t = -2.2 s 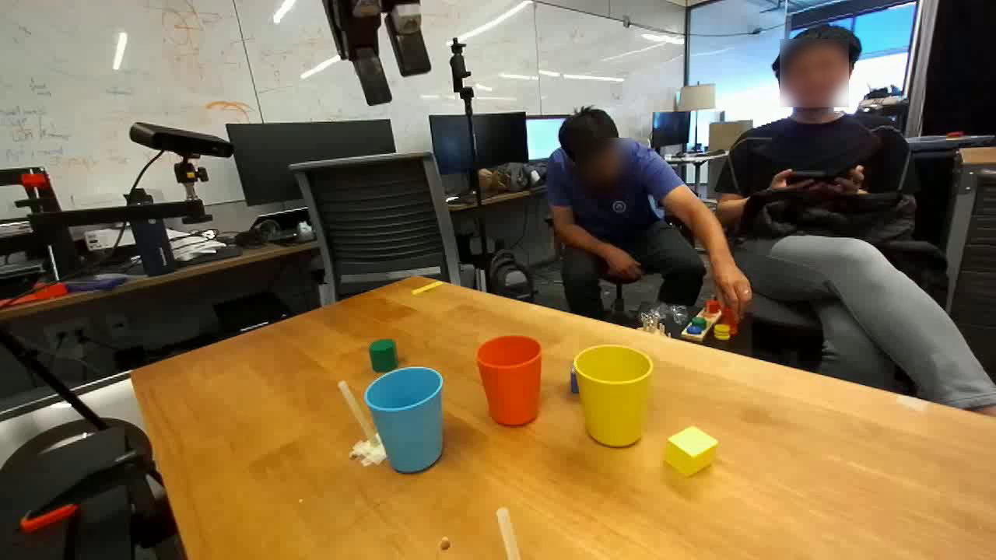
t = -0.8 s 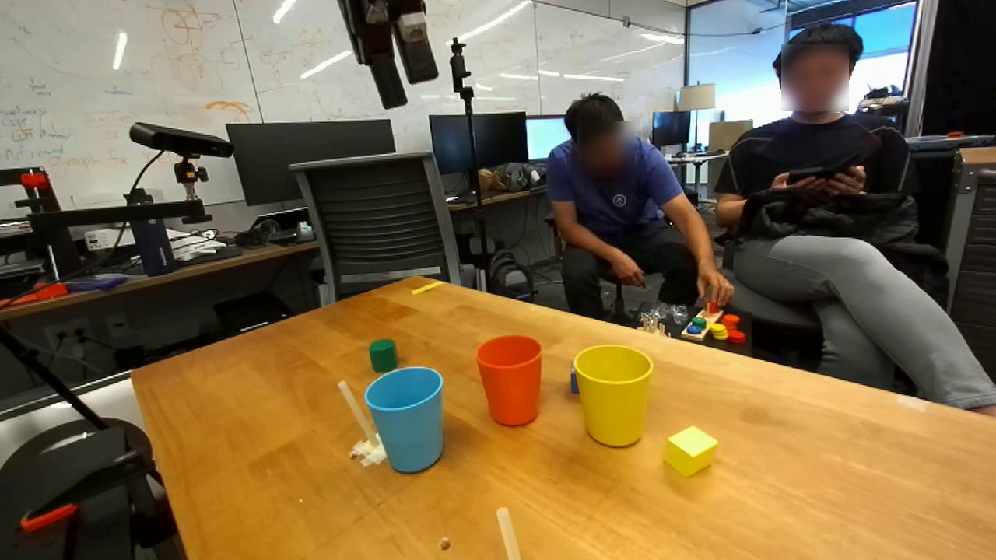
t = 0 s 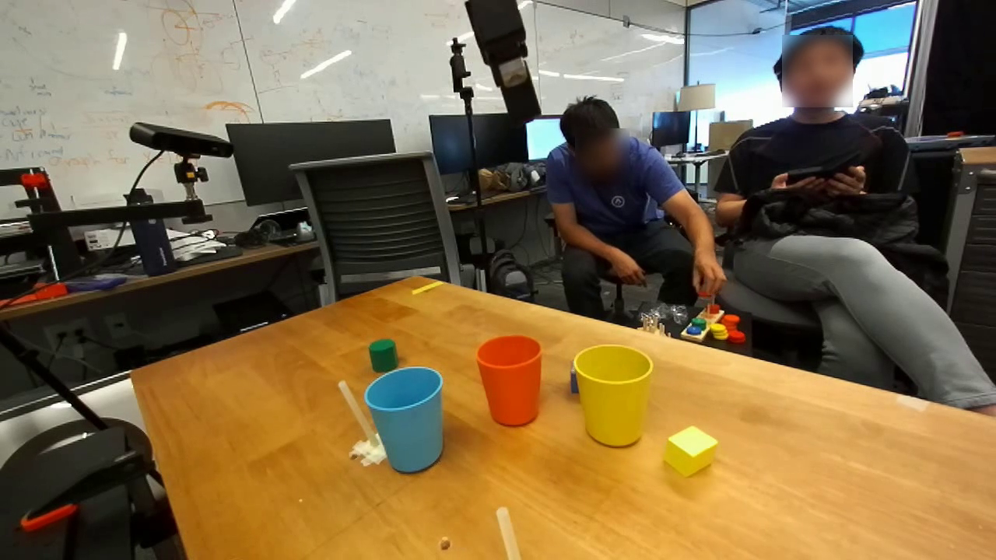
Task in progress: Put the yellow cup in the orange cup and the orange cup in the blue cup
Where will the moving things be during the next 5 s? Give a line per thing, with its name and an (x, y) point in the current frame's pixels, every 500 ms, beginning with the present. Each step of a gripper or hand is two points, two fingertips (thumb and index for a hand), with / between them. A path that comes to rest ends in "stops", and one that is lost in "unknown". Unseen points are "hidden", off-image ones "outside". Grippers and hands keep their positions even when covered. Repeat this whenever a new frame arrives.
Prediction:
hand of person in blue on the right: (699, 292)/(708, 297) (698, 299)/(707, 306) (697, 306)/(707, 314) (699, 312)/(710, 321) (705, 303)/(719, 310) (702, 301)/(718, 307) (700, 299)/(716, 304) (697, 301)/(713, 306) (694, 305)/(707, 311) (691, 309)/(701, 316) (694, 299)/(706, 306)
gripper: (530, 120)/(526, 126) (589, 151)/(582, 150) (607, 202)/(599, 193) (616, 244)/(607, 233) (620, 272)/(611, 255) (604, 289)/(598, 270) (624, 312)/(618, 291) (613, 335)/(607, 313) (619, 349)/(613, 329) (629, 381)/(622, 363) (619, 360)/(617, 353)

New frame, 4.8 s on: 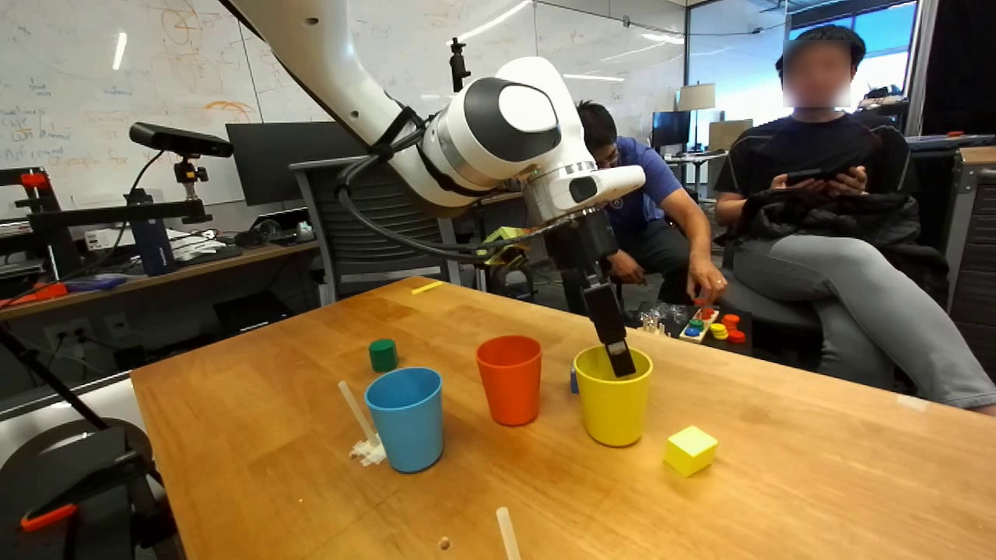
yellow cup: (613, 395) (611, 392) (605, 398) (591, 347) (577, 296) (515, 281) (489, 303) (498, 308) (507, 315) (515, 335) (512, 359)
gripper: (626, 374)/(621, 362) (609, 346)/(609, 345) (606, 351)/(606, 350) (610, 323)/(610, 322) (584, 253)/(585, 252) (522, 241)/(523, 240) (499, 263)/(499, 262) (502, 267)/(503, 267) (514, 275)/(514, 275) (523, 294)/(524, 292) (518, 298)/(525, 286)

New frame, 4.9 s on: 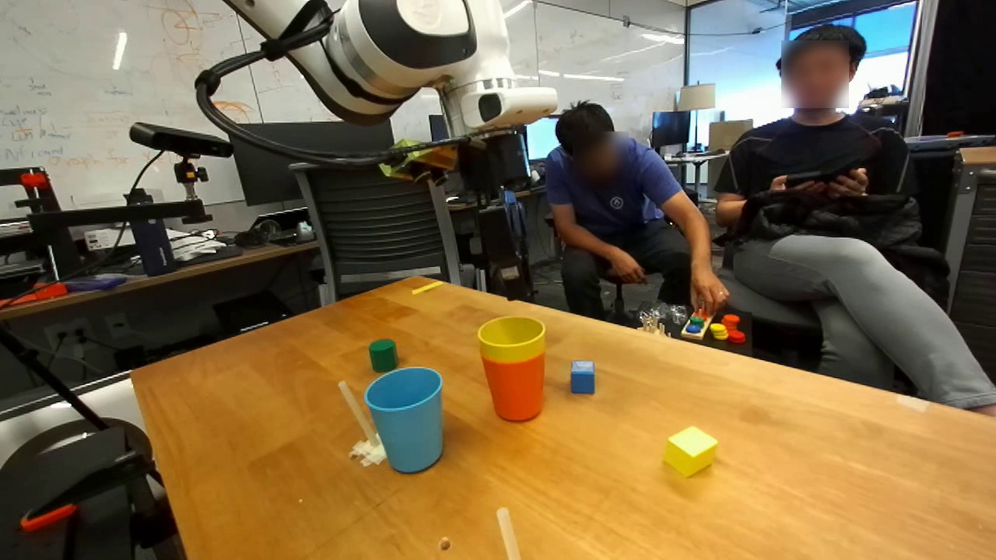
yellow cup: (512, 359) (512, 359) (512, 359) (512, 359) (513, 359) (515, 359) (519, 357) (528, 356) (520, 341) (477, 304) (442, 278)
orange cup: (514, 376) (514, 376) (514, 376) (514, 376) (515, 376) (517, 376) (522, 374) (531, 374) (523, 360) (481, 322) (447, 295)
gripper: (519, 298)/(525, 288) (528, 295)/(534, 280) (526, 309)/(533, 293) (527, 318)/(533, 302) (536, 341)/(540, 323) (514, 344)/(518, 328) (517, 347)/(518, 341) (537, 350)/(537, 349) (536, 336)/(536, 334) (486, 291)/(486, 290) (449, 270)/(450, 269)

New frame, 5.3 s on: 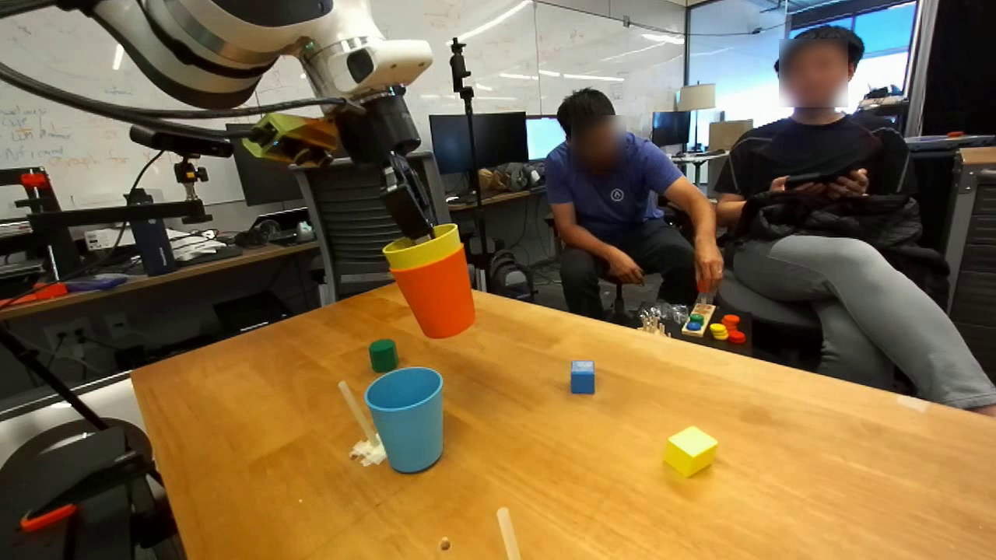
yellow cup: (430, 274) (406, 290) (394, 311) (387, 320) (381, 336) (383, 343) (392, 346) (399, 364) (400, 387) stops
orange cup: (434, 291) (411, 308) (398, 331) (392, 340) (385, 356) (387, 363) (396, 367) (402, 383) (403, 404) stops
hand of person in blue on the right: (697, 288)/(707, 294) (699, 295)/(708, 301) (696, 300)/(705, 308) (696, 302)/(705, 309) (709, 312)/(728, 320) (711, 315)/(729, 325) (702, 306)/(713, 315) (695, 299)/(703, 306) stops
hand of person in black on the left: (787, 177)/(815, 185) (787, 177)/(815, 185) (787, 177)/(815, 185) (789, 177)/(815, 185) (800, 186)/(813, 200) (799, 209)/(806, 224) (793, 222)/(801, 233) (792, 218)/(802, 227) (798, 198)/(820, 208) (797, 183)/(822, 197) (794, 185)/(814, 199)
hand of person in black on the right: (861, 170)/(837, 179) (861, 170)/(837, 179) (861, 170)/(837, 179) (862, 170)/(837, 179) (888, 177)/(896, 187) (895, 233)/(911, 248) (881, 243)/(887, 262) (875, 216)/(867, 237) (869, 189)/(850, 209) (848, 191)/(829, 203) (844, 195)/(825, 205)
gripper: (438, 266)/(439, 265) (415, 280)/(416, 279) (406, 300)/(407, 299) (399, 309)/(400, 308) (392, 326)/(393, 324) (390, 336)/(391, 334) (403, 330)/(404, 328) (408, 341)/(409, 336) (408, 337)/(412, 319) (412, 280)/(414, 264) (351, 225)/(345, 218)

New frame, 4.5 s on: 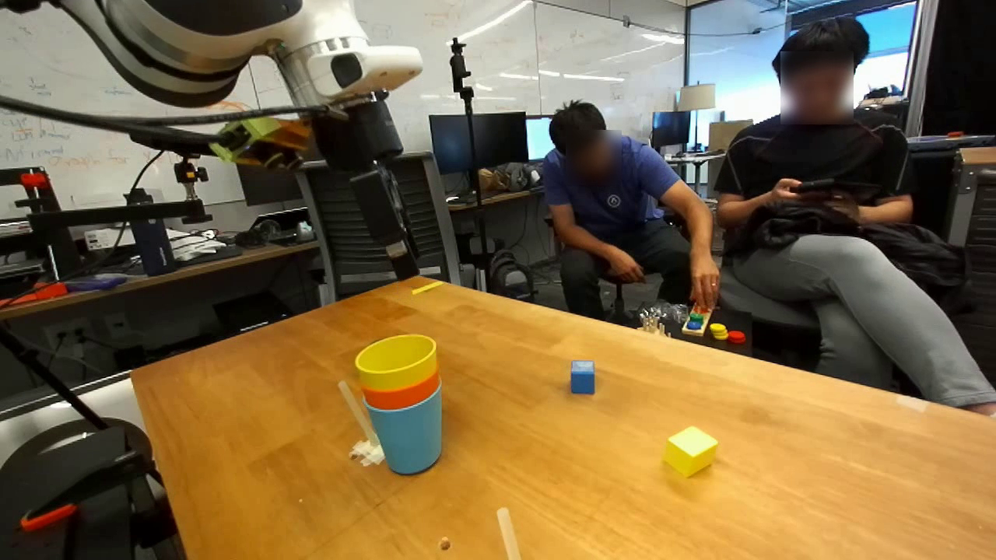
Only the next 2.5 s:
gripper: (411, 276)/(413, 260) (346, 222)/(340, 215) (319, 202)/(313, 199) stops

